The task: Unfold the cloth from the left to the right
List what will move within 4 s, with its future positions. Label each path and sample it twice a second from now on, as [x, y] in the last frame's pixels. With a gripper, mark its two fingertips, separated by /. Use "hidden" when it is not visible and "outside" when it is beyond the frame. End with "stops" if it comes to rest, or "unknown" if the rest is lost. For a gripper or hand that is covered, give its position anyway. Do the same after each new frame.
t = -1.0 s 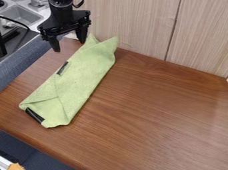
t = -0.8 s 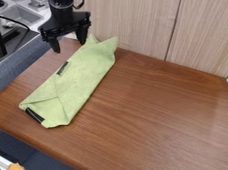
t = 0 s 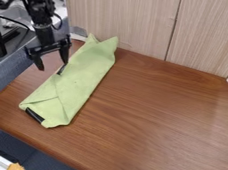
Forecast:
green cloth: [73, 82] [73, 82] [69, 81] [69, 81] [70, 81] [73, 82] [82, 84] [85, 86] [85, 86]
black robot gripper: [42, 70]/[66, 64] [45, 79]/[68, 73] [51, 78]/[63, 75] [58, 73]/[67, 71] [64, 68]/[70, 66] [91, 68]/[95, 67] [120, 82]/[125, 81] [119, 91]/[133, 89] [114, 93]/[137, 91]

